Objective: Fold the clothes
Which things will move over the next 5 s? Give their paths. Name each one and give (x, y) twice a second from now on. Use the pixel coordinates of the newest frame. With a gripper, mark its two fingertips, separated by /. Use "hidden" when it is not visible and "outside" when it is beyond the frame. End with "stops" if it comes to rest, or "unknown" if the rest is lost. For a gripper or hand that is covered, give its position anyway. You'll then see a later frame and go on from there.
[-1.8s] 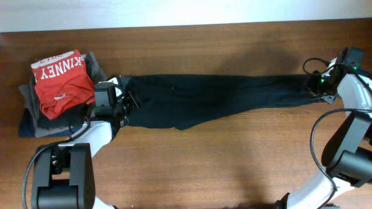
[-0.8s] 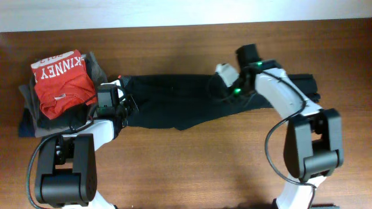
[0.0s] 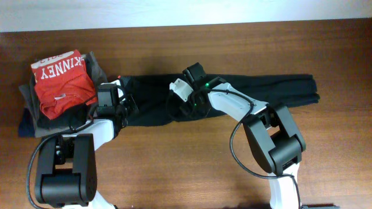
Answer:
robot's left gripper: (130, 101)/(136, 99) (129, 97)/(136, 94) (129, 97)/(136, 94) (127, 102)/(132, 100) (122, 102)/(133, 97) (121, 94)/(136, 88) (140, 93)/(153, 90) (142, 100)/(155, 97) stops
robot's right gripper: (182, 109)/(184, 106) (195, 115)/(198, 112) (192, 125)/(199, 120) (191, 113)/(199, 106) (190, 95)/(199, 86) (216, 78)/(230, 71) (230, 96)/(241, 91) (228, 100)/(239, 96) (245, 84)/(258, 81) (272, 82)/(292, 83) (290, 86)/(310, 90)

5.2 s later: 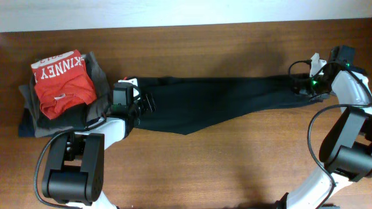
black leggings with red-trimmed waistband: (210, 100) (210, 100) (210, 100) (212, 100) (213, 100) (214, 99) (212, 100) (217, 100) (211, 101) (204, 103) (201, 104)
robot's left gripper: (141, 101)/(156, 97) (141, 101)/(156, 97) (141, 101)/(156, 97) (141, 101)/(156, 97) (141, 101)/(156, 97) (142, 101)/(162, 97) (141, 102)/(162, 97) (132, 99)/(154, 93) (132, 105)/(154, 99) (130, 108)/(152, 101) (130, 109)/(152, 102)
robot's right gripper: (292, 88)/(304, 91) (295, 87)/(298, 87) (299, 80)/(312, 83) (306, 92)/(323, 101) (307, 94)/(310, 96) (328, 89)/(329, 89) (305, 81)/(306, 81) (334, 87)/(334, 88) (284, 79)/(285, 79) (217, 92)/(218, 91) (199, 107)/(207, 101)

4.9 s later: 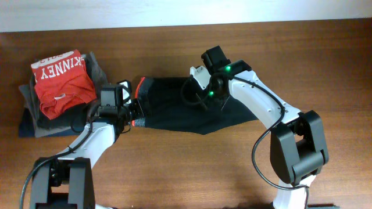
black leggings with red-trimmed waistband: (201, 104) (201, 104) (202, 104) (202, 104) (202, 104) (202, 104) (202, 102) (201, 100) (201, 99) (194, 100) (191, 101)
robot's left gripper: (130, 108)/(152, 101) (128, 105)/(150, 99) (135, 111)/(154, 104) (144, 114)/(159, 107) (136, 117)/(152, 106) (144, 136)/(156, 116) (142, 121)/(151, 103) (139, 115)/(145, 104) (140, 110)/(140, 109) (125, 92)/(125, 92) (124, 90)/(124, 90)
robot's right gripper: (199, 103)/(205, 99) (212, 102)/(222, 97) (214, 103)/(224, 98) (212, 106)/(222, 100) (192, 108)/(199, 102) (193, 110)/(199, 103) (193, 110)/(200, 104) (194, 112)/(201, 106) (211, 100)/(218, 96) (235, 95)/(244, 92) (229, 104)/(237, 102)

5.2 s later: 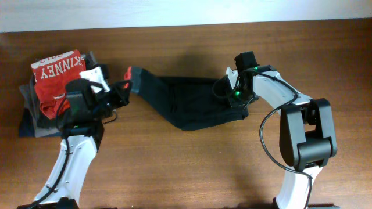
black leggings with red-trimmed waistband: (191, 101) (188, 104) (182, 110) (180, 116) (182, 117) (185, 113) (184, 114) (183, 115) (187, 116) (190, 116) (194, 116)
robot's left gripper: (131, 82)/(131, 82) (165, 75)/(166, 75) (175, 80)/(176, 80) (180, 92)/(180, 92) (194, 108)/(194, 109) (203, 124)/(213, 130) (153, 106)/(165, 107) (153, 115)/(165, 116) stops
robot's right gripper: (228, 104)/(236, 102) (221, 106)/(229, 103) (198, 115)/(206, 111) (199, 119)/(209, 116) (222, 108)/(234, 107) (226, 107)/(240, 106) (195, 108)/(206, 102) (202, 112)/(203, 112) (218, 116)/(229, 114) (208, 94)/(222, 89) (216, 106)/(217, 106)

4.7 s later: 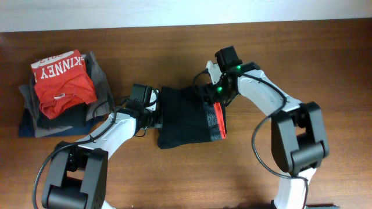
black leggings with red-trimmed waistband: (191, 117) (195, 116) (199, 116) (202, 116) (202, 118) (193, 116) (193, 115) (194, 117) (193, 117) (181, 109) (182, 110)
robot's left gripper: (152, 118)/(165, 118) (152, 118)/(165, 119) (159, 124)/(171, 124) (176, 126)/(189, 126) (179, 133)/(191, 132) (147, 101)/(162, 96) (164, 125)/(183, 117) (186, 142)/(202, 129) (190, 144)/(201, 134) (153, 120)/(162, 107) (163, 133)/(173, 116)
robot's right gripper: (205, 99)/(214, 96) (226, 107)/(228, 106) (227, 101)/(239, 98) (223, 83)/(236, 78) (227, 104)/(241, 99) (221, 112)/(234, 108) stops

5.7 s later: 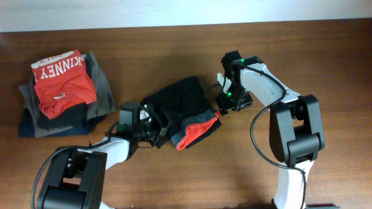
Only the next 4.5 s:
black leggings with red-trimmed waistband: (183, 110) (181, 110) (183, 110) (190, 114) (193, 115) (177, 118) (120, 96) (90, 75) (71, 70) (63, 75)
robot's left gripper: (172, 137)/(181, 118) (133, 122)/(148, 107) (136, 108)/(151, 97) (162, 106)/(171, 100) (167, 108)/(167, 108) (148, 108)/(148, 108) (94, 80)/(96, 79) (69, 60)/(70, 60) (31, 57)/(32, 57) (24, 69)/(26, 68)
robot's right gripper: (221, 114)/(236, 109) (225, 113)/(240, 109) (225, 113)/(240, 109) (225, 113)/(240, 109) (225, 113)/(240, 109) (241, 97)/(258, 94) (247, 92)/(266, 88) stops

